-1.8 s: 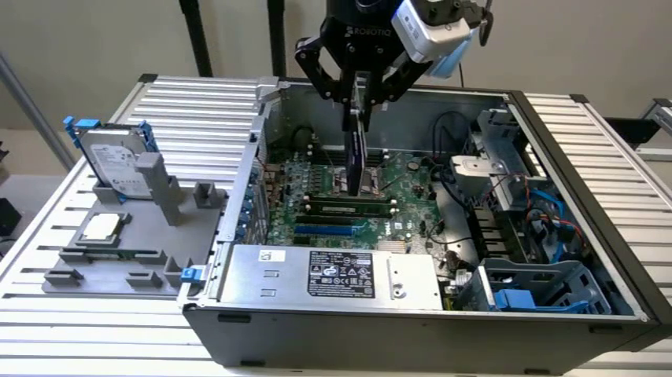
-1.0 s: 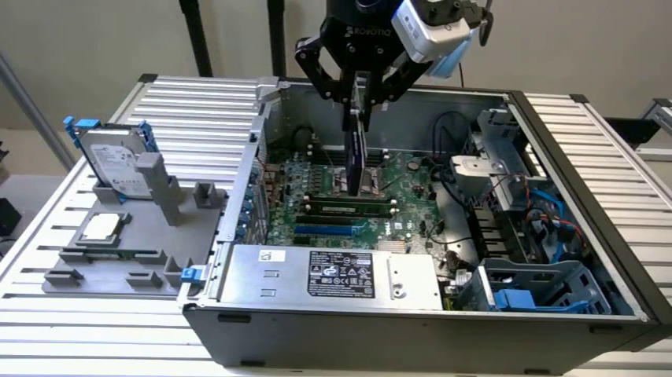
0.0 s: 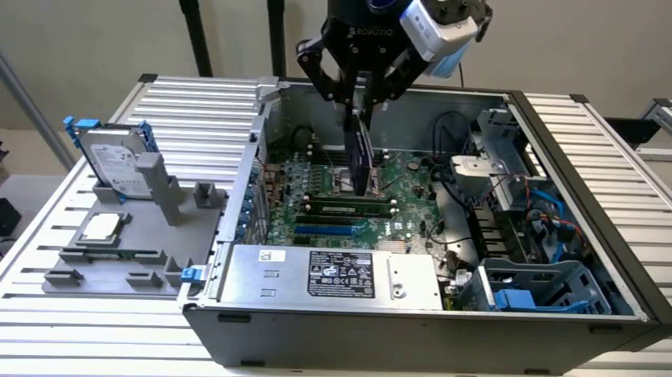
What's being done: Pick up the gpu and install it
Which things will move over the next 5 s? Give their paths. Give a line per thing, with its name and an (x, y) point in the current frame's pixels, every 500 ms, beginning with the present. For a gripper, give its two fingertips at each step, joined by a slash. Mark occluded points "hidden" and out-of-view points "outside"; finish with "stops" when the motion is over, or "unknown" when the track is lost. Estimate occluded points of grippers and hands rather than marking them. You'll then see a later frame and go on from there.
gripper: (355, 128)/(355, 128) (355, 128)/(355, 128) (354, 129)/(354, 129) (355, 130)/(355, 130) (355, 131)/(355, 131) (355, 133)/(355, 133) (356, 134)/(356, 134) (356, 137)/(356, 137) (357, 140)/(357, 140) stops

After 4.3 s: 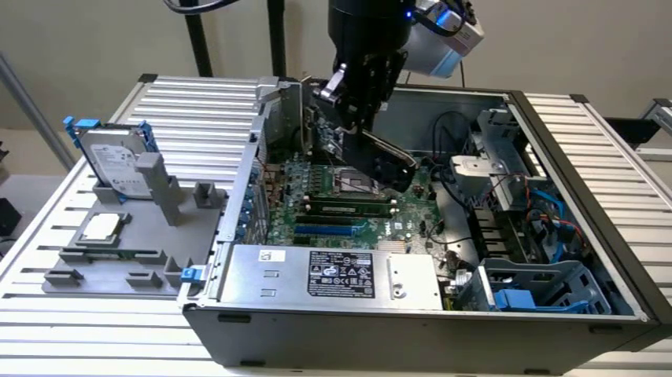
black graphics card: (358, 146) (358, 147) (357, 149) (356, 150) (356, 152) (355, 154) (355, 157) (353, 163) (350, 171) (348, 178) (343, 185)
gripper: (357, 141)/(357, 141) (357, 144)/(357, 144) (358, 146)/(358, 146) (358, 147)/(358, 147) (358, 148)/(358, 148) (357, 150)/(357, 150) (356, 153)/(356, 153) (353, 159)/(353, 159) (350, 168)/(350, 168) (349, 176)/(349, 176) (345, 182)/(345, 182)

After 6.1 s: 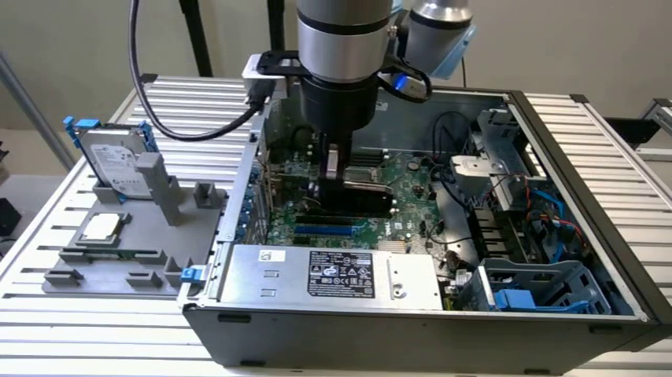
black graphics card: (333, 195) (331, 199) (330, 203) (327, 208) (323, 213) stops
gripper: (333, 191)/(333, 191) (332, 196)/(332, 196) (332, 200)/(332, 200) (331, 205)/(331, 205) (324, 210)/(324, 210) stops

